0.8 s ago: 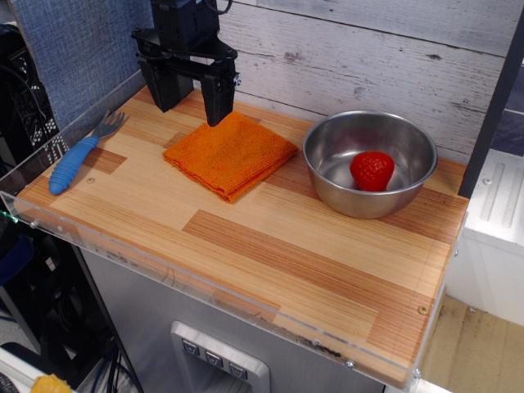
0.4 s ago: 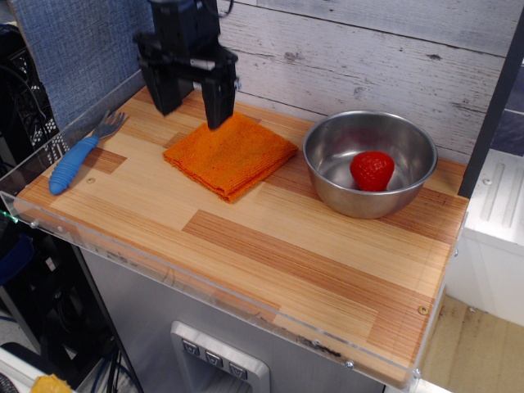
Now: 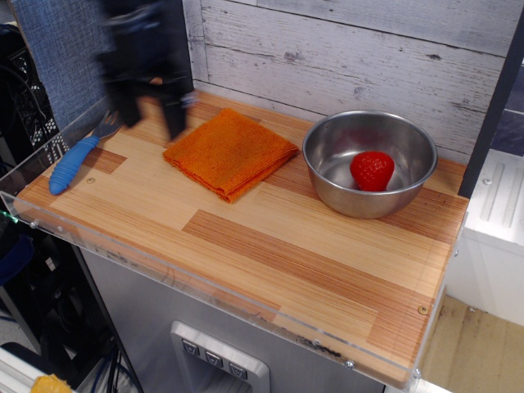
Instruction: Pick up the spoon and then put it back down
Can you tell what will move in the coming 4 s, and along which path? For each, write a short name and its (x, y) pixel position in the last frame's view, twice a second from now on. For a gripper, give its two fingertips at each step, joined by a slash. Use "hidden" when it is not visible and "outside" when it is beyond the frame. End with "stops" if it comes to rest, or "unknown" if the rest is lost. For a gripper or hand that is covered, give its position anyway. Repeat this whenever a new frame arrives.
black robot gripper: (130, 124)/(175, 138) (53, 142)/(96, 155) (13, 148)/(54, 160) (27, 136)/(69, 148) (41, 124)/(84, 137) (53, 146)/(94, 159) (43, 134)/(85, 147) (56, 114)/(100, 127) (95, 92)/(140, 105)

